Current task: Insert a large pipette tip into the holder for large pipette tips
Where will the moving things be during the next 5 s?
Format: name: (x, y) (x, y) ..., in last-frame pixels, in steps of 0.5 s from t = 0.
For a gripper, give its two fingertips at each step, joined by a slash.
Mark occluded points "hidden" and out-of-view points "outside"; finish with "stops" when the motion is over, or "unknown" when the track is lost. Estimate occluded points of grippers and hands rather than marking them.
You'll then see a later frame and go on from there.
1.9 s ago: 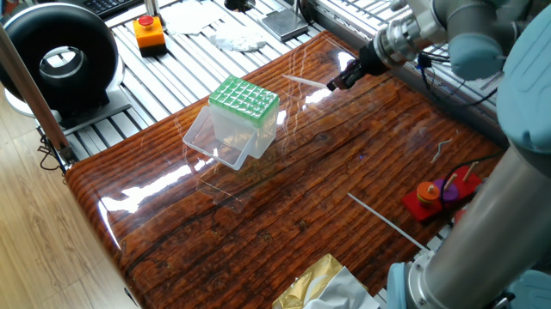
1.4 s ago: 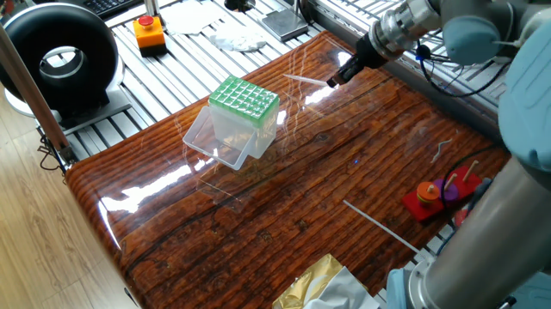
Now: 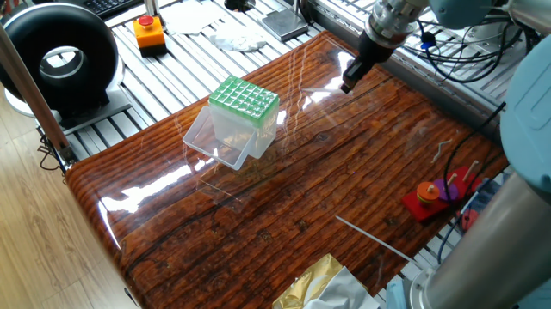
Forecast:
large translucent pipette tip: (325, 90) (329, 82) (328, 76) (326, 73) (327, 68) (329, 64) (331, 58) (334, 49) (344, 38) (354, 30) (358, 29)
gripper: (347, 89)/(347, 89) (351, 80)/(351, 80) (349, 76)/(349, 76) (348, 73)/(348, 73) (349, 66)/(350, 66) (352, 66)/(352, 65) (353, 60)/(353, 60) (357, 49)/(357, 49) (369, 37)/(369, 37) (383, 30)/(383, 29) (384, 30)/(384, 30)

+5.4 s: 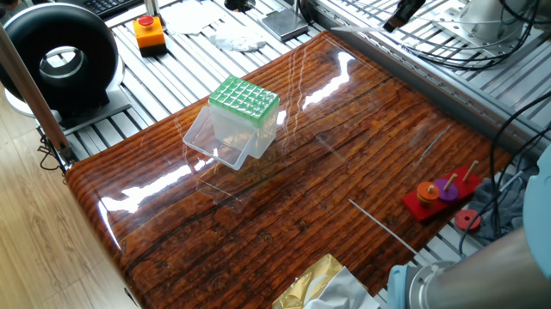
large translucent pipette tip: (361, 29) (362, 27) (354, 28) (344, 27) (314, 23) (290, 30) (285, 38) (290, 39) (288, 36) (288, 35) (297, 25)
gripper: (390, 27)/(390, 27) (390, 24)/(390, 24) (381, 25)/(381, 25) (372, 25)/(372, 24) (343, 19)/(343, 18) (318, 27)/(318, 27) (309, 39)/(309, 38) (319, 40)/(319, 39) (318, 37)/(318, 36) (316, 36)/(317, 35) (322, 28)/(322, 28)

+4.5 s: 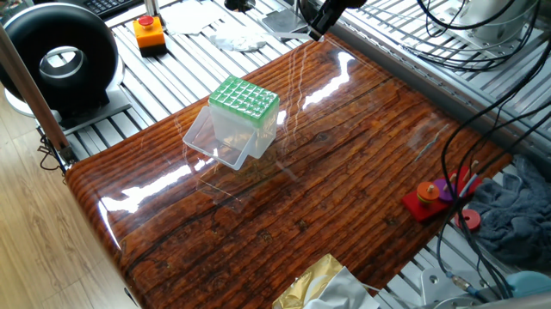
large translucent pipette tip: (288, 35) (297, 25) (303, 19) (312, 5) (305, 7) (297, 6) hidden hidden hidden hidden hidden
gripper: (317, 36)/(317, 36) (323, 27)/(323, 26) (338, 8)/(339, 8) outside (332, 3)/(332, 3) (331, 1)/(331, 1) outside outside outside outside outside

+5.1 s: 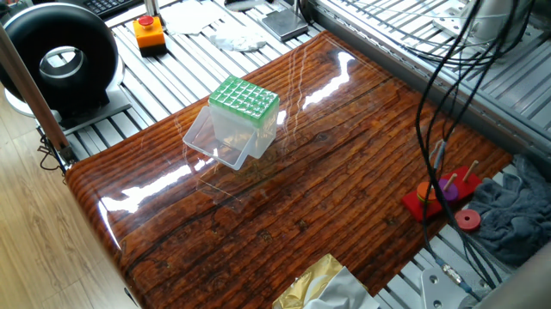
large translucent pipette tip: hidden (275, 32) (287, 22) (294, 18) (306, 29) (314, 36) (311, 39) (304, 46) (299, 48) (287, 41) (284, 38)
gripper: outside (295, 18)/(295, 18) (309, 8)/(309, 8) outside (332, 3)/(332, 2) (334, 14)/(334, 13) (332, 18)/(332, 18) (325, 22)/(325, 22) (324, 27)/(324, 27) (310, 23)/(310, 22) (290, 10)/(290, 9)

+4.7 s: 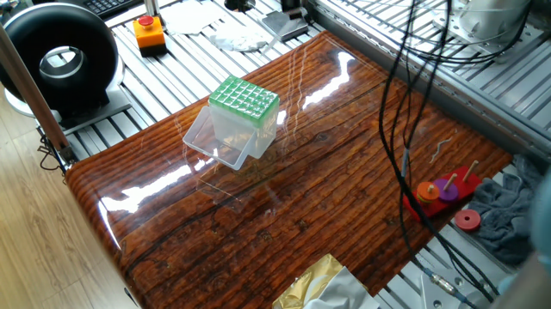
large translucent pipette tip: (280, 36) (287, 39) (295, 42) (300, 45) (298, 49) (297, 53) (298, 57) (299, 53) (297, 37) (279, 28) (264, 22)
gripper: (297, 17)/(297, 17) (287, 11)/(287, 10) (305, 21)/(305, 20) (308, 22)/(308, 22) (304, 26)/(304, 25) (305, 29)/(305, 29) (307, 37)/(307, 37) (306, 38)/(306, 38) (306, 20)/(306, 19) (289, 11)/(288, 10) outside

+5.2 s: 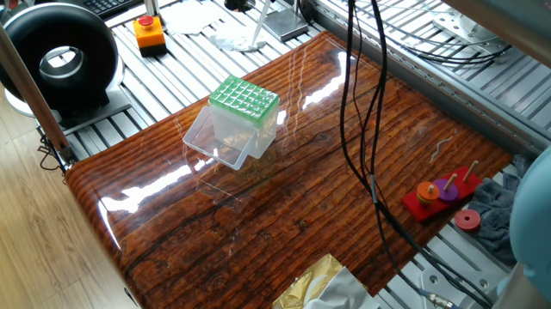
large translucent pipette tip: (261, 21) (256, 21) (252, 23) (251, 24) (254, 17) (253, 19) (251, 22) (251, 25) (244, 33) (242, 41) (237, 39)
gripper: outside outside outside (262, 2)/(262, 2) outside outside (262, 1)/(262, 0) outside (255, 8)/(255, 7) (253, 13)/(252, 13) (244, 16)/(243, 15)

